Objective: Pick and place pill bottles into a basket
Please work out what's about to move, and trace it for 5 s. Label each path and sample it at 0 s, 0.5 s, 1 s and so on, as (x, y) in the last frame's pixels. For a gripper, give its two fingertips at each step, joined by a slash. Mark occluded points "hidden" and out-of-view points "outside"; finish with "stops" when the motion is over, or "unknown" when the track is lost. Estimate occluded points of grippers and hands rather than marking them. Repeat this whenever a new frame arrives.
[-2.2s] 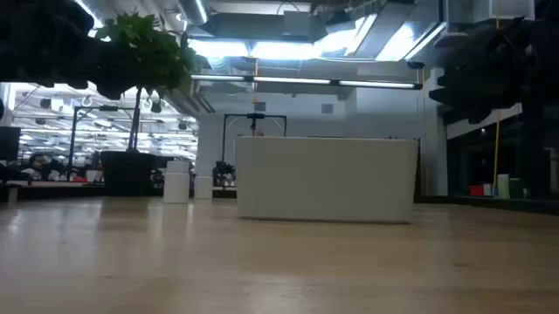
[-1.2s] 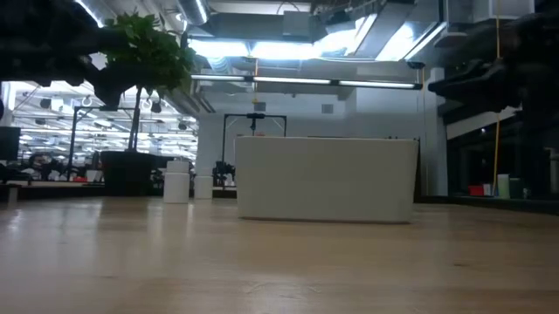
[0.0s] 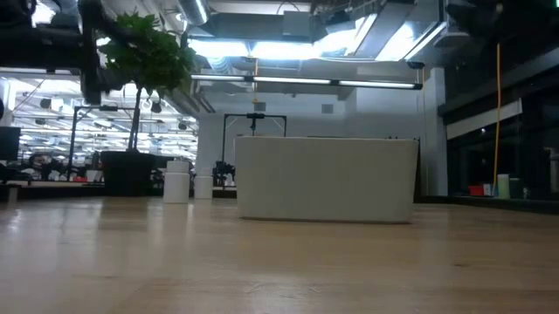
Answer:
robot's left gripper: (145, 67)/(149, 35) outside (197, 6)/(211, 12) (169, 55)/(186, 60) (170, 53)/(186, 58) (171, 58)/(186, 62) stops
robot's right gripper: outside/(444, 5) outside (360, 25)/(362, 29) (353, 81)/(354, 84) (353, 113)/(363, 121) (346, 150)/(359, 151) (352, 169)/(366, 170) (359, 185)/(372, 184) (355, 185)/(366, 185) (360, 183)/(365, 183) (348, 76)/(350, 82)

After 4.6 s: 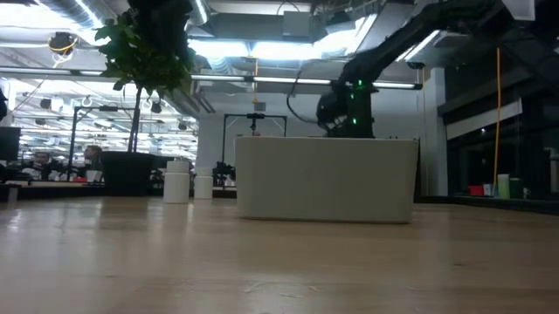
robot's left gripper: (172, 60)/(187, 62) (173, 58)/(187, 62) (208, 45)/(221, 39) (204, 46)/(217, 43) (199, 50)/(210, 48) (200, 50)/(211, 48) (202, 51)/(212, 46) (202, 51)/(212, 46) (203, 49)/(212, 46) stops
robot's right gripper: (357, 178)/(363, 178) (353, 49)/(353, 58) outside (341, 74)/(335, 81) (341, 156)/(338, 157) (368, 185)/(365, 183) (345, 171)/(346, 170) (369, 102)/(370, 104) outside outside outside

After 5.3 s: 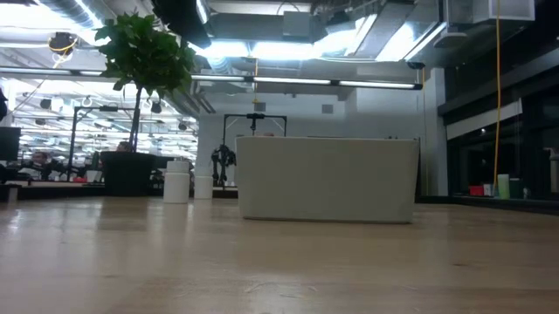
white pill bottle: hidden hidden hidden hidden (365, 43) (314, 101) hidden hidden hidden hidden hidden
robot's left gripper: (207, 50)/(210, 48) (209, 48)/(214, 45) (211, 47)/(217, 43) (220, 49)/(225, 47) (204, 15)/(213, 10) (191, 7)/(202, 2) (193, 11)/(204, 5) (194, 10)/(204, 3) (194, 10)/(204, 3) (178, 49)/(185, 48) (169, 121)/(173, 120)
robot's right gripper: outside outside outside outside (354, 28)/(361, 41) (321, 113)/(321, 120) (307, 161)/(306, 163) (310, 172)/(310, 173) (300, 160)/(306, 165) (312, 77)/(319, 75) (352, 30)/(363, 36)

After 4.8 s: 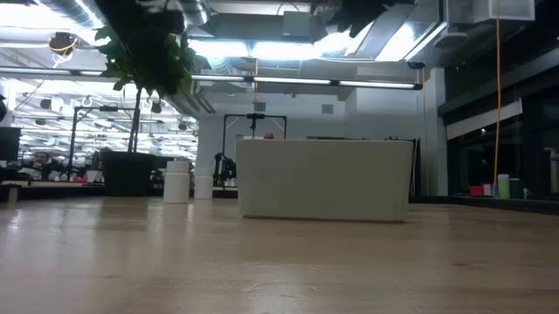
white pill bottle: (176, 182) (176, 182) (176, 182) (177, 182) (195, 152) (225, 103) (256, 55) (272, 110) hidden hidden hidden
robot's left gripper: (171, 96)/(175, 95) (184, 145)/(189, 140) (168, 177)/(175, 173) (178, 178)/(183, 173) (182, 171)/(184, 167) (235, 39)/(232, 22) (258, 34)/(253, 16) (269, 115)/(264, 104) (275, 170)/(270, 166) (268, 132)/(260, 125) (234, 42)/(243, 34)
robot's right gripper: (340, 35)/(351, 39) (368, 55)/(377, 58) (369, 68)/(376, 73) (360, 62)/(368, 68) (361, 62)/(368, 68) (361, 62)/(368, 68) (360, 61)/(368, 67) (360, 61)/(367, 67) (360, 61)/(367, 67) (361, 62)/(367, 67) (325, 70)/(331, 74)

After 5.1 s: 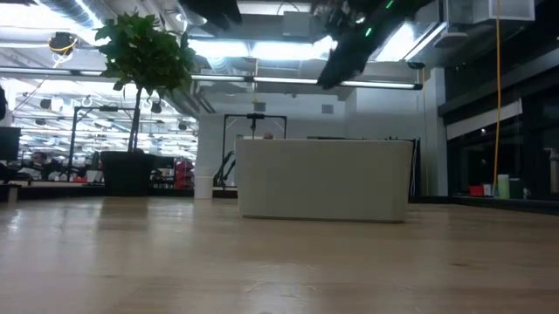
white pill bottle: hidden hidden hidden hidden hidden (302, 123) (338, 3) (358, 61) (364, 153) hidden hidden
robot's left gripper: (229, 31)/(240, 24) (225, 24)/(238, 18) (224, 25)/(237, 20) (225, 26)/(237, 19) (225, 26)/(237, 19) (217, 31)/(226, 28) (213, 38)/(221, 40) (216, 40)/(221, 41) (218, 35)/(221, 35) stops
robot's right gripper: (318, 83)/(324, 88) (284, 129)/(291, 130) (280, 161)/(289, 162) (279, 177)/(288, 177) (282, 182)/(286, 183) (299, 118)/(301, 122) outside (360, 51)/(357, 61) (366, 142)/(364, 144) (369, 181)/(370, 182) (365, 144)/(371, 152)

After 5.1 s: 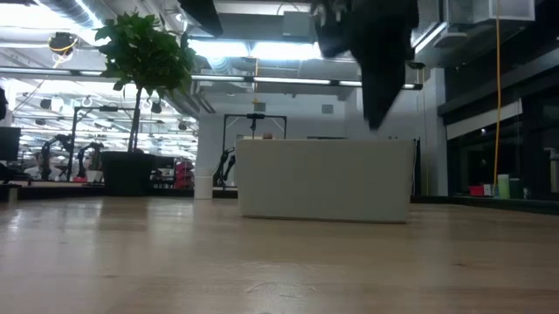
white pill bottle: (204, 183) (204, 183) (204, 183) (204, 183) (204, 183) (204, 183) (205, 183) (229, 139) (259, 84) (289, 29) (300, 91)
robot's left gripper: (218, 35)/(221, 35) (206, 65)/(210, 66) (208, 120)/(217, 116) (208, 159)/(218, 158) (194, 174)/(204, 174) (200, 175)/(208, 174) (202, 175)/(206, 175) (218, 151)/(221, 149) (270, 30)/(269, 18) (283, 20)/(275, 2) (297, 110)/(292, 102)
robot's right gripper: (371, 123)/(375, 132) outside outside outside outside outside outside outside outside outside outside

